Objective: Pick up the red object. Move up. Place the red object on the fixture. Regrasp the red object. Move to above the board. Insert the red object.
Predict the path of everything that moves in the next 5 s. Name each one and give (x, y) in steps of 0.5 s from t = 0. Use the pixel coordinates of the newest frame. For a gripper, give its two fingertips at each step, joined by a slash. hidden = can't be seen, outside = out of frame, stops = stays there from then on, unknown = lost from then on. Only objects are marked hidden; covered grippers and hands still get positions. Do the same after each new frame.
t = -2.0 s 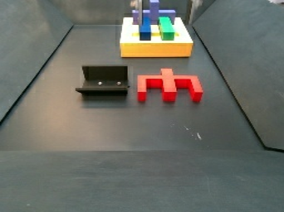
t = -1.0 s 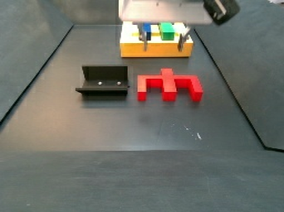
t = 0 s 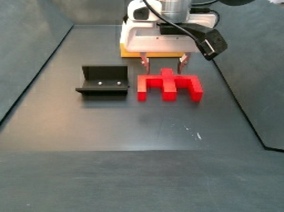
red three-pronged block: (169, 85) (169, 85) (169, 85) (171, 85) (170, 82) (170, 78) (171, 74) (172, 67) (156, 54) (142, 45) (127, 39)
gripper: (148, 72)/(177, 72) (150, 75)/(179, 75) (153, 78)/(182, 77) (161, 77)/(174, 77) (160, 75)/(173, 75) (160, 74)/(173, 74) (160, 71)/(173, 71) (161, 60)/(175, 60) (143, 45)/(159, 45) (135, 37)/(150, 36) (118, 27)/(133, 27)

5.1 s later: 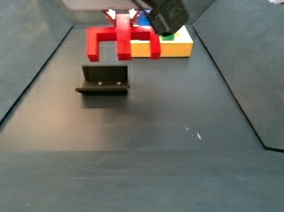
red three-pronged block: (123, 38) (110, 38) (102, 57) (101, 70) (100, 70) stops
gripper: (115, 26)/(130, 25) (99, 19)/(116, 18) (91, 43)/(106, 43) (92, 55)/(106, 55) (89, 55)/(104, 55) (83, 55)/(110, 55) (78, 53)/(111, 53) (76, 47)/(109, 47) (81, 37)/(114, 38) (79, 37)/(112, 39) (82, 45)/(114, 46)

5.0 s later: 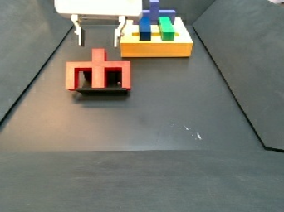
red three-pronged block: (99, 71) (99, 71) (99, 71) (99, 71) (99, 71) (98, 71) (97, 69) (97, 69) (99, 67) (97, 59) (85, 13)
gripper: (82, 45)/(114, 46) (78, 47)/(110, 46) (81, 52)/(113, 50) (80, 54)/(112, 55) (82, 58)/(114, 59) (81, 59)/(114, 60) (90, 59)/(105, 59) (91, 58)/(106, 59) (92, 56)/(107, 57) (92, 56)/(107, 56) outside

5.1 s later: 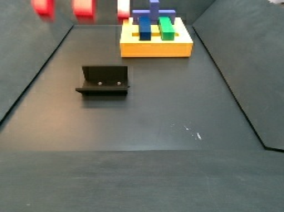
red three-pronged block: (83, 1) hidden hidden hidden hidden (154, 1) (156, 6) (157, 9) (158, 12) (158, 15) (158, 18)
gripper: outside outside outside outside outside outside outside outside (151, 1)/(163, 2) (151, 7)/(163, 7) (151, 9)/(163, 9)

